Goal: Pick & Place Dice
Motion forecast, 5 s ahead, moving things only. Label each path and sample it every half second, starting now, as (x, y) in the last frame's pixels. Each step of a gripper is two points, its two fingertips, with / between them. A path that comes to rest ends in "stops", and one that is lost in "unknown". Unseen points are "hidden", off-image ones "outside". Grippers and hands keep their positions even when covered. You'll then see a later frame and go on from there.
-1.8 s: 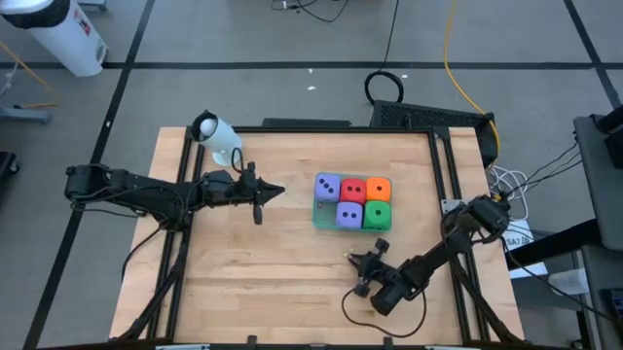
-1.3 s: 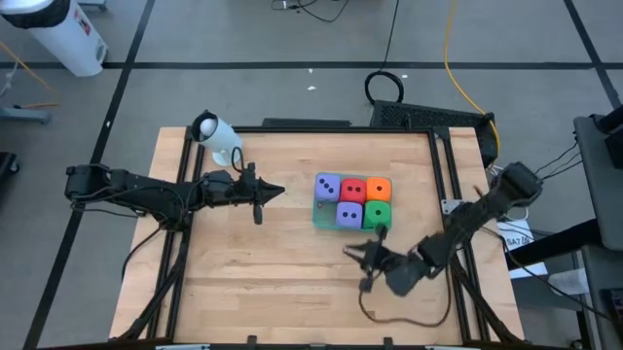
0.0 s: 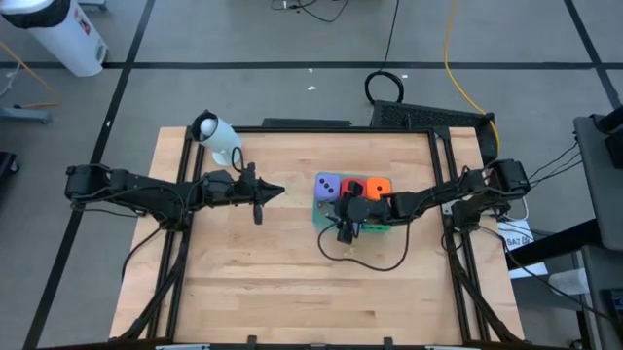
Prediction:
robot's left gripper: (285, 188)/(285, 190) (285, 189)/(286, 190) (285, 185)/(286, 187) (299, 203)/(299, 203) (323, 212)/(323, 212) (330, 213)/(330, 213) (329, 214)/(329, 214) (327, 211)/(327, 211) (316, 212)/(316, 212) (286, 207)/(286, 207) (286, 206)/(286, 207)
robot's right gripper: (326, 215)/(330, 203) (326, 212)/(328, 203) (326, 215)/(327, 205) (327, 212)/(328, 199) (328, 209)/(331, 195) (328, 214)/(330, 200) (327, 214)/(329, 199) (323, 215)/(325, 201) (343, 217)/(346, 201) (362, 259)/(359, 245) (351, 265)/(348, 254)

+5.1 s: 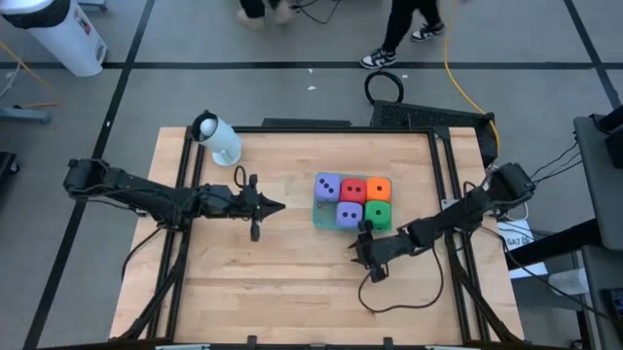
small metallic die: (351, 250) (350, 250) (348, 246) (339, 228) (330, 210) (328, 206) stops
small metallic die: (346, 255) (346, 255) (346, 255) (346, 255) (346, 255) (346, 255) (346, 255) (346, 255) (345, 255) (345, 256) (338, 240)
robot's right gripper: (350, 261)/(347, 250) (350, 255)/(348, 246) (351, 254)/(350, 248) (351, 253)/(351, 250) (341, 253)/(340, 249) (324, 206)/(325, 202) (323, 214)/(327, 196) (341, 269)/(337, 253) (343, 265)/(340, 252) (344, 260)/(342, 254) (326, 229)/(325, 225)

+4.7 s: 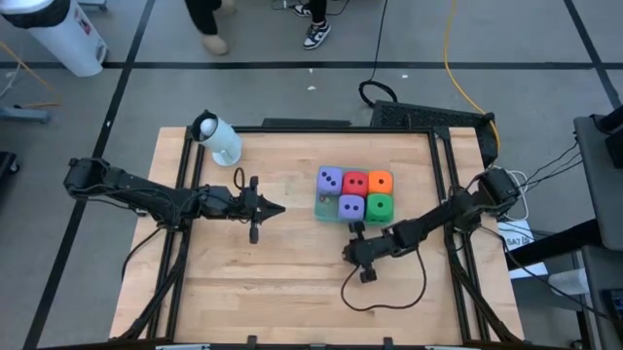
small metallic die: (345, 256) (334, 229) (324, 203) stops
robot's left gripper: (286, 208)/(286, 210) (286, 208)/(286, 210) (286, 208)/(286, 210) (290, 209)/(290, 210) (324, 207)/(324, 207) (334, 205)/(334, 205) (319, 206)/(319, 206) (263, 191)/(263, 191) (250, 191)/(250, 191) stops
robot's right gripper: (342, 257)/(342, 255) (322, 204)/(322, 200) (327, 207)/(328, 192) (327, 207)/(327, 192) (326, 208)/(326, 193) (325, 208)/(326, 193) (332, 208)/(333, 194) (378, 200)/(378, 200) (392, 199)/(392, 199) stops

